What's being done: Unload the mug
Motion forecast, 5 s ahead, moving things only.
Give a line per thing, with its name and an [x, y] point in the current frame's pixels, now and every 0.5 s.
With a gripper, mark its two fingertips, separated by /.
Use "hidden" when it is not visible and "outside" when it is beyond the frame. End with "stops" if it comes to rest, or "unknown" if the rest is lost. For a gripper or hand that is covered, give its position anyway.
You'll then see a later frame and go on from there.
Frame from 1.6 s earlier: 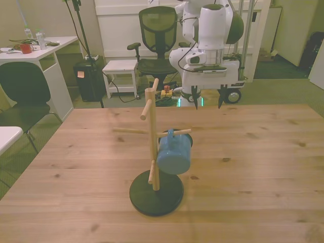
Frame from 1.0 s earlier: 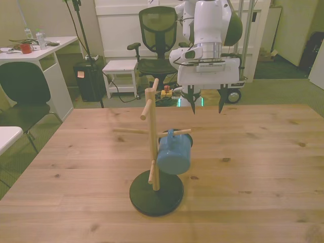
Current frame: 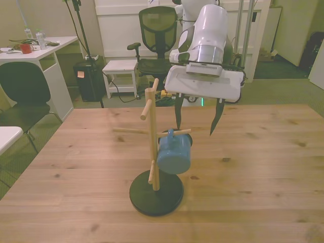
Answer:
blue enamel mug: [175, 152] [175, 152] [175, 152] [174, 152] [173, 152] [172, 151] [171, 150] [172, 147] [175, 143] [183, 136] [201, 138]
gripper: [181, 128]/[210, 133] [173, 137]/[203, 145] [171, 150]/[201, 160] [172, 151]/[197, 159] [181, 154]/[191, 157] [187, 155]/[188, 155] [188, 154]/[188, 154] [188, 149]/[188, 149] [194, 145]/[194, 145] [200, 136]/[200, 136] [216, 135]/[216, 135]

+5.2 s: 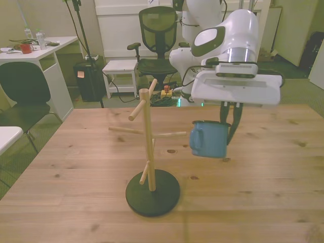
blue enamel mug: [210, 139] [228, 129] [239, 122] [222, 131] [205, 140] [201, 145] [200, 146] [202, 147] [204, 147] stops
gripper: [228, 139]/[228, 139] [280, 136]/[280, 136] [244, 118]/[244, 118] [228, 132]/[228, 132] [216, 139]/[216, 139] [213, 145]/[213, 145] [213, 146]/[213, 146] [215, 147]/[215, 147] [217, 147]/[217, 147] stops

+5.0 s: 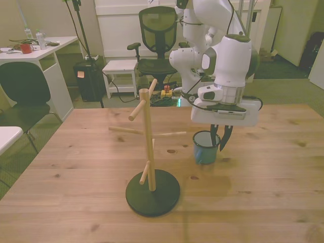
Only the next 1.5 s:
gripper: [218, 147]/[219, 147] [210, 141]/[223, 142] [202, 121]/[226, 122] [217, 110]/[243, 109]

